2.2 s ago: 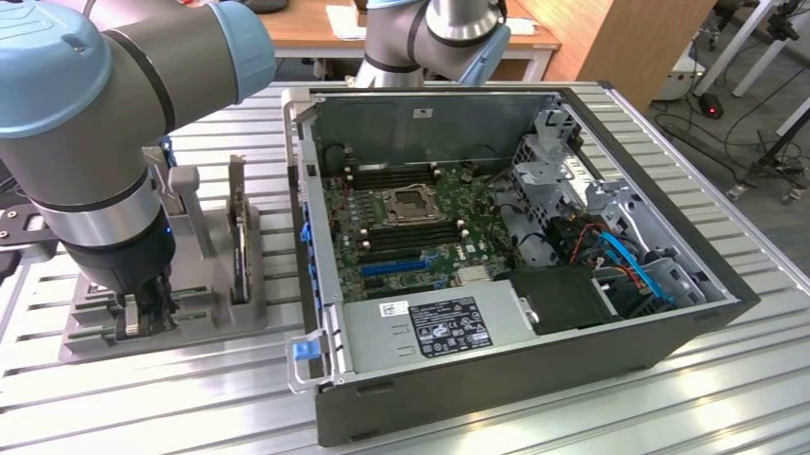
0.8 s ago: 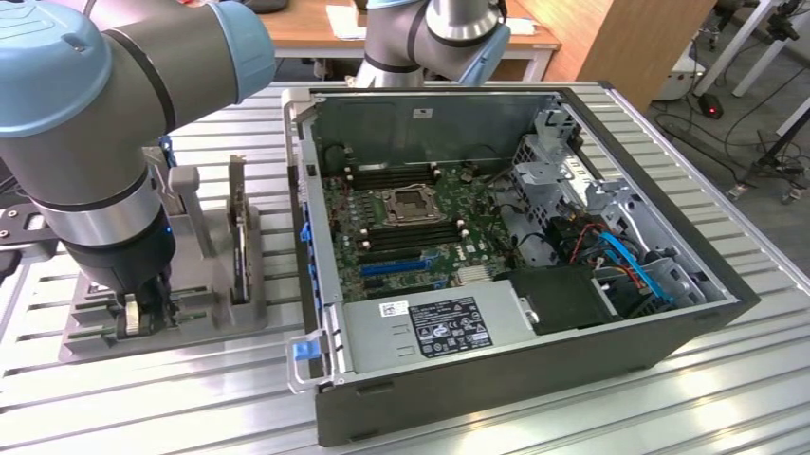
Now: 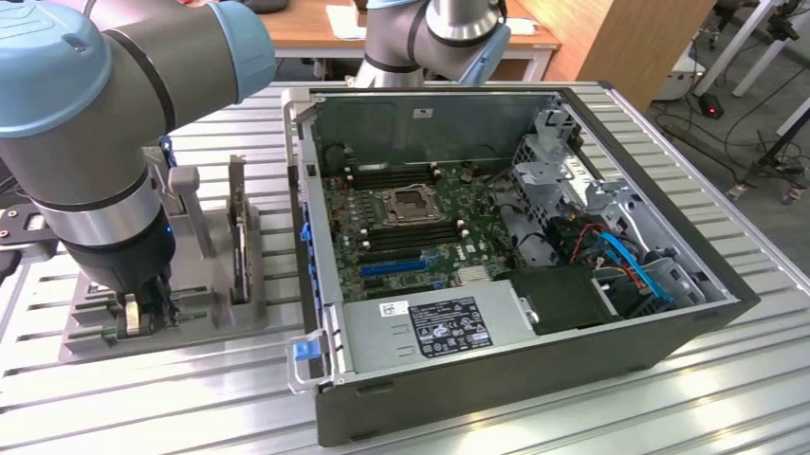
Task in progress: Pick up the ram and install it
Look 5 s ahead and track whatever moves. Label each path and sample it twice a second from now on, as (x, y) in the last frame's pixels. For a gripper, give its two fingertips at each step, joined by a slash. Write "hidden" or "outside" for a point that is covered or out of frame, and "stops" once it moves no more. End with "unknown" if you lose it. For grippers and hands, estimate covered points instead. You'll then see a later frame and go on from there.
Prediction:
green RAM stick: (139, 329) (139, 329) (139, 329) (139, 329) (139, 329) (139, 327) (138, 326) (136, 323) (133, 319) (130, 314) (126, 308)
gripper: (164, 318)/(163, 325) (164, 318)/(163, 325) (164, 318)/(163, 324) (163, 321)/(163, 321) (163, 321)/(163, 321) (163, 321)/(163, 321) (163, 319)/(163, 320) (161, 317)/(161, 317) (159, 312)/(159, 313) (156, 307)/(156, 308) (153, 302)/(153, 303)

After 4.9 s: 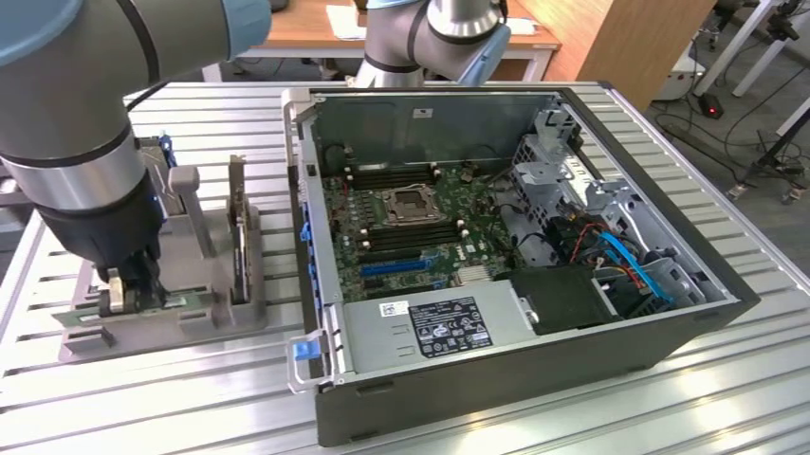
green RAM stick: (127, 310) (122, 303) (117, 296) (112, 290) (107, 283) (103, 277) (98, 272) (93, 266) (88, 260) (84, 254) (81, 249)
gripper: (153, 303)/(153, 304) (150, 297)/(150, 297) (146, 290)/(146, 290) (141, 282)/(141, 283) (137, 275)/(137, 276) (134, 269)/(134, 269) (130, 263)/(130, 264) (128, 258)/(127, 258) (124, 252)/(124, 253) (121, 246)/(121, 247) (118, 241)/(118, 242)

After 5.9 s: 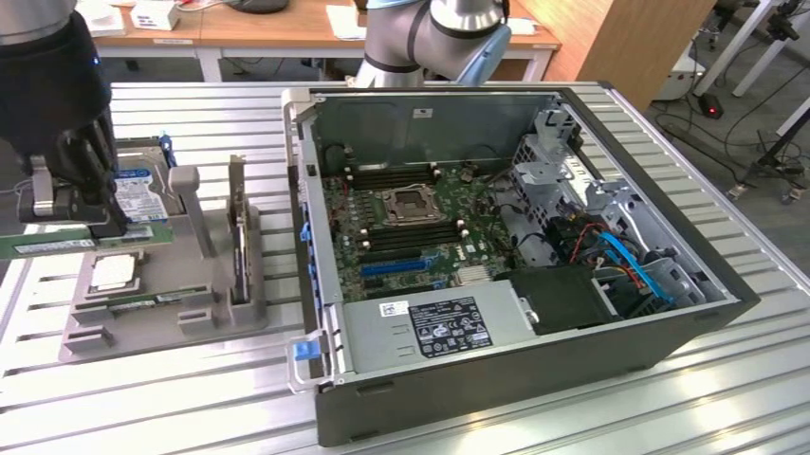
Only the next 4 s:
green RAM stick: (75, 239) (70, 233) (64, 225) (60, 219) (54, 211) (48, 203) (42, 195) (36, 188) (32, 182)
gripper: (112, 230)/(112, 231) (108, 224)/(108, 224) (104, 217)/(104, 217) (100, 209)/(100, 210) (95, 201)/(95, 202) (90, 193)/(90, 193) (86, 185)/(86, 185) (82, 178)/(82, 178) (78, 171)/(78, 172)

